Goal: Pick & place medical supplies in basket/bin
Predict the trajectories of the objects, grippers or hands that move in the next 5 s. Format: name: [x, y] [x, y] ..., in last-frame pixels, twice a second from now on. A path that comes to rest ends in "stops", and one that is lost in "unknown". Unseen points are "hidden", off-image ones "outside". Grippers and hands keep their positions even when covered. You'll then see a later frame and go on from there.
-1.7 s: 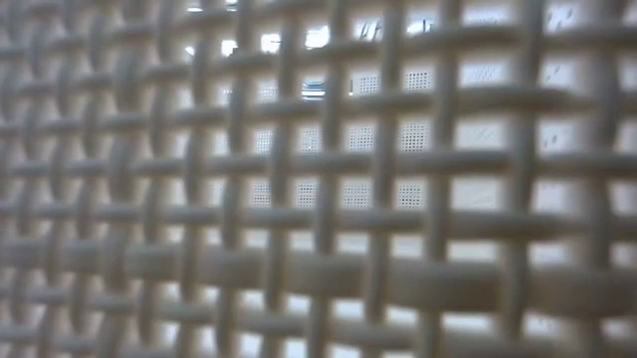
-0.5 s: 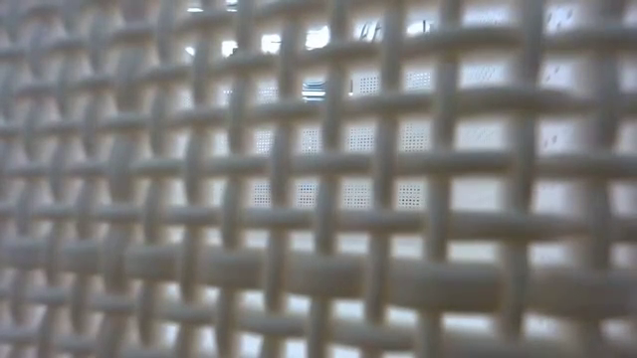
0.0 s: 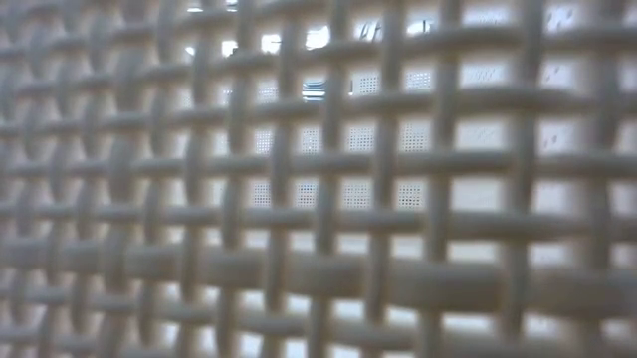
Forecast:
white woven plastic basket: [318, 179] [318, 179] [318, 179] [315, 179] [304, 179] stops

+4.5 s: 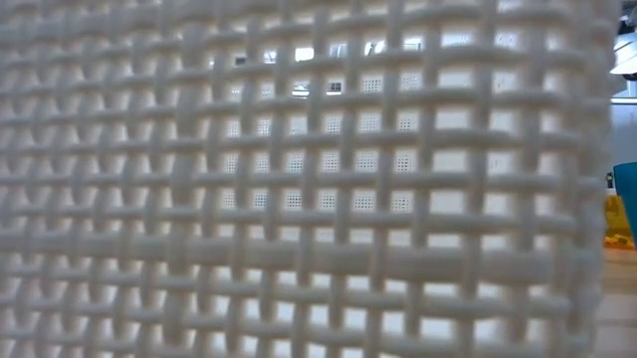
white woven plastic basket: [304, 179] [304, 179] [304, 179] [304, 179] [307, 179] [318, 179] stops

